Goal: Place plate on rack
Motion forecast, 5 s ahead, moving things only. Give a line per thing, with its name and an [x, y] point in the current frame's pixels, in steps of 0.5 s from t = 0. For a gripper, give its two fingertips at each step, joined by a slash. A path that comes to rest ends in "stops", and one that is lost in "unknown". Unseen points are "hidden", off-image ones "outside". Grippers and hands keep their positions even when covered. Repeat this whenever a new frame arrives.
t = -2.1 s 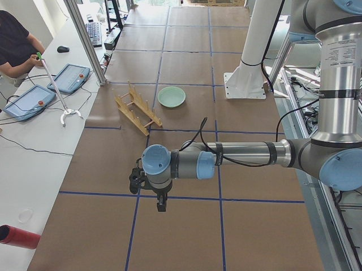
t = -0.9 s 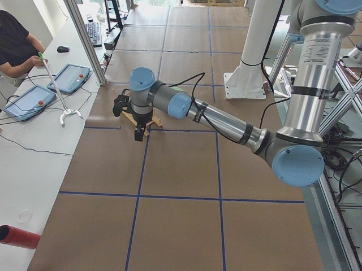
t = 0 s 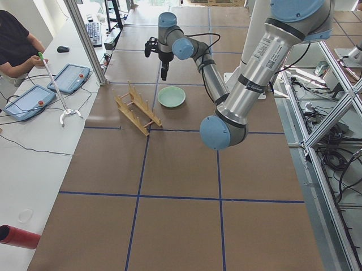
light green plate: [171, 97] [171, 97] [171, 97] [171, 97] [171, 97] [171, 97] [172, 96] [172, 95] [173, 94] [171, 78] [161, 65]
robot's left gripper: [164, 80]/[167, 68] [171, 71]/[173, 61] [172, 78]/[174, 69] [169, 87]/[171, 79] [169, 91]/[172, 84] [170, 93]/[172, 86] [170, 93]/[172, 88] [171, 91]/[172, 90] [174, 84]/[174, 84] [176, 67]/[176, 66] [163, 53]/[163, 52]

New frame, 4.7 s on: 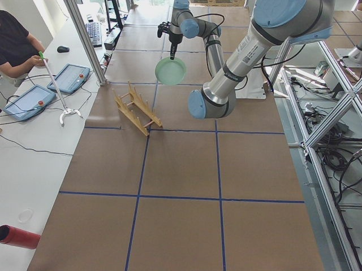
light green plate: [170, 71] [155, 61] [145, 58] [135, 57] [128, 63] [121, 69] [117, 75] [117, 78] [118, 82] [120, 85] [121, 88]
robot's left gripper: [172, 60]/[172, 60] [156, 48]/[156, 47] [145, 42]/[145, 41] [133, 39]/[133, 39] [120, 41]/[120, 40] [114, 53]/[114, 53] [115, 61]/[115, 61] [116, 64]/[116, 63] [115, 67]/[115, 67] [117, 72]/[116, 72] [118, 76]/[118, 76]

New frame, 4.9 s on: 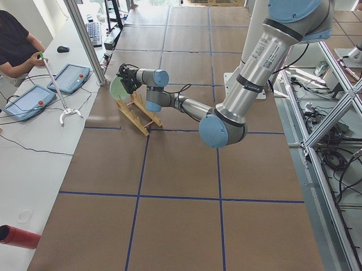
robot's left gripper: [118, 75]/[118, 75] [119, 77]/[118, 76] [123, 82]/[117, 71] [125, 83]/[120, 68] [125, 95]/[126, 79] [125, 117]/[133, 105] [122, 129]/[131, 119] [119, 146]/[130, 133] [128, 166]/[137, 150] [149, 189]/[154, 171] [157, 197]/[160, 178]

